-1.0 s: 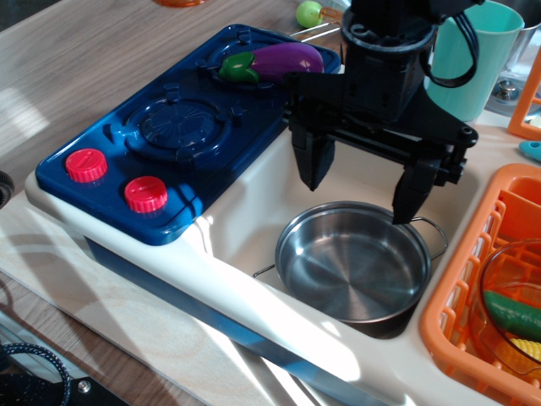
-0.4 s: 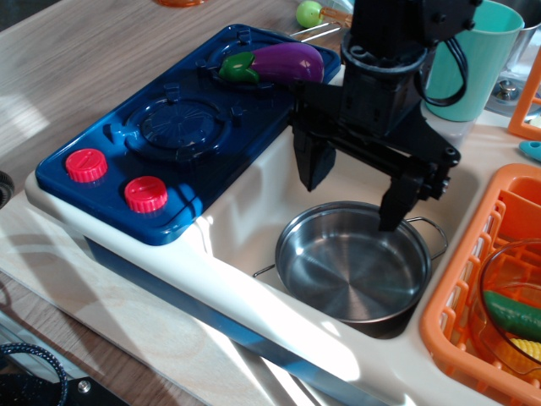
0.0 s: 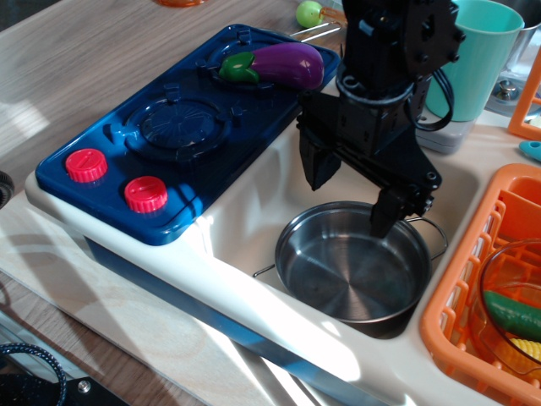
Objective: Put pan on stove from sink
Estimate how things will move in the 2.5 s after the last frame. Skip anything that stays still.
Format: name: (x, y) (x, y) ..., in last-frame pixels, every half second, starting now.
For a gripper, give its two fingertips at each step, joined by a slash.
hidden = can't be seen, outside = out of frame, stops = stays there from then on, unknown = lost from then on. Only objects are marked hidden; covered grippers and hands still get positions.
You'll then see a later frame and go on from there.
steel pan: (353, 267) (354, 266) (355, 262) (350, 244) (326, 169) (272, 113)
black robot gripper: (314, 189)/(377, 237) (304, 211)/(357, 253) (305, 223)/(340, 253) (302, 209)/(318, 222) (264, 129)/(275, 137) (215, 74)/(225, 82)

